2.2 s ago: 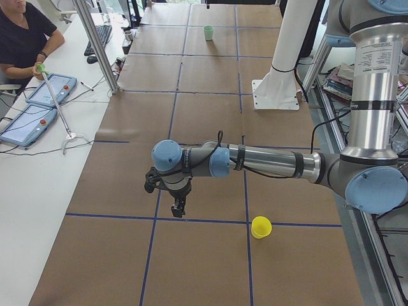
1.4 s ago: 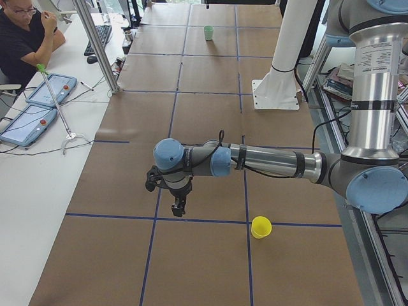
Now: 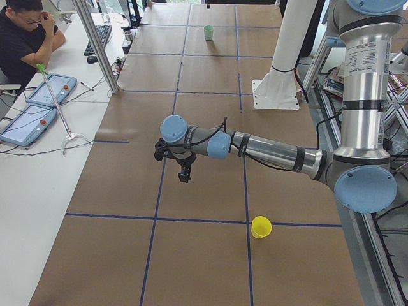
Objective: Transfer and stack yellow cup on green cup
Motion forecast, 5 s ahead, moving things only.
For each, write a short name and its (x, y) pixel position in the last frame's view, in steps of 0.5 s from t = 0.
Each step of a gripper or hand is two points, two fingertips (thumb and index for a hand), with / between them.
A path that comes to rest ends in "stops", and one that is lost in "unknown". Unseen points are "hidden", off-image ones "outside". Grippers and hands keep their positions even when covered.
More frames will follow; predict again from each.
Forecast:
person's hand: (41, 19)/(43, 14) (41, 19)/(43, 14) (41, 19)/(43, 14) (41, 19)/(43, 14) (41, 19)/(43, 14) (41, 19)/(43, 15) (41, 19)/(43, 15) (41, 19)/(43, 15) (41, 19)/(43, 15) (44, 19)/(47, 15) (48, 18)/(52, 15)
robot's left gripper: (189, 178)/(194, 159) (199, 173)/(197, 157) (212, 175)/(202, 165) (229, 176)/(211, 174) (245, 188)/(225, 191) (253, 208)/(233, 214) (260, 212)/(241, 219) (266, 221)/(247, 229) (271, 228)/(253, 237) (274, 233)/(258, 242) (265, 231)/(250, 236)

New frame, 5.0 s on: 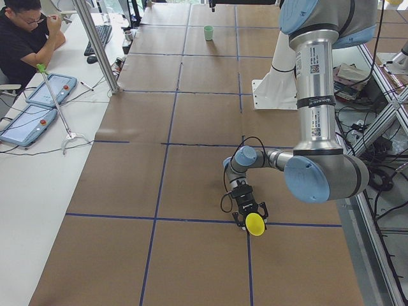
yellow cup: (255, 224) (218, 188) (193, 152) (175, 116) (183, 97) (192, 82) (195, 77) (198, 72) (199, 72) (201, 71) (205, 71)
robot's left gripper: (265, 231)/(249, 236) (226, 203)/(212, 202) (189, 156)/(179, 152) (174, 124)/(168, 117) (176, 97)/(177, 91) (188, 89)/(193, 82) (193, 79)/(201, 74) (193, 77)/(200, 72) (193, 75)/(200, 70) (195, 76)/(202, 71) (198, 73)/(206, 70)
robot's right gripper: (213, 16)/(210, 12) (213, 16)/(210, 13) (212, 16)/(209, 13) (209, 15)/(205, 12) (204, 17)/(200, 15) (198, 22)/(196, 20) (195, 31)/(195, 30) (195, 44)/(196, 43) (195, 52)/(197, 51) (198, 61)/(200, 59) (202, 65)/(203, 62)

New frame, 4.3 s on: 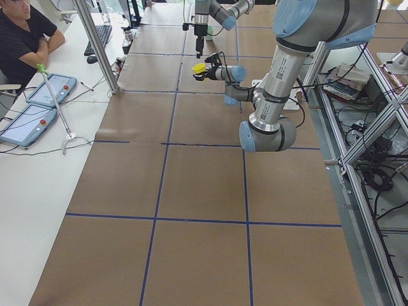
yellow cup: (200, 71) (204, 71) (207, 71) (209, 71) (209, 71) (209, 71) (209, 72) (206, 67) (200, 54) (194, 41) (192, 30)
robot's left gripper: (194, 76)/(201, 71) (196, 73)/(204, 70) (201, 74)/(209, 71) (202, 73)/(211, 71) (203, 73)/(211, 71) (203, 73)/(211, 71) (202, 73)/(212, 70) stops
robot's right gripper: (196, 58)/(198, 56) (201, 64)/(203, 62) (203, 66)/(204, 63) (204, 68)/(205, 66) (206, 69)/(206, 68) (207, 69)/(207, 69) (207, 69)/(207, 69) (205, 70)/(205, 70) (194, 63)/(194, 63) (187, 45)/(187, 45) (196, 25)/(196, 25)

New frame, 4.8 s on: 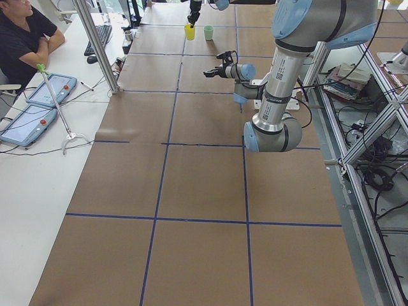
yellow cup: (190, 32) (197, 27) (204, 22) (209, 21) (209, 30) stops
robot's left gripper: (204, 73)/(215, 69) (204, 74)/(215, 70) (204, 75)/(215, 70) (204, 75)/(215, 70) (204, 75)/(215, 70) (192, 81)/(202, 76) (172, 99)/(182, 94) (157, 118)/(167, 112) (145, 133)/(155, 125) (133, 138)/(146, 129) (145, 163)/(156, 147)
robot's right gripper: (191, 31)/(192, 31) (206, 18)/(207, 18) (211, 17)/(211, 17) (210, 19)/(210, 19) (209, 21)/(211, 19) (207, 21)/(213, 16) (205, 20)/(210, 16) (205, 19)/(210, 15) (207, 15)/(210, 11) (208, 11)/(209, 6) (209, 11)/(209, 7)

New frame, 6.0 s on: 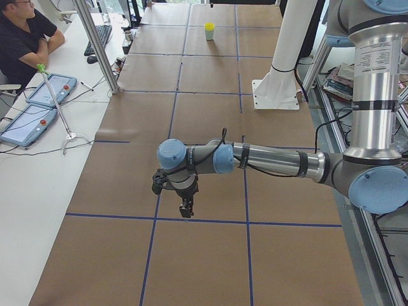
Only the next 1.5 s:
robot's left gripper: (191, 214)/(196, 192) (194, 215)/(198, 193) (194, 215)/(199, 193) (199, 219)/(203, 196)

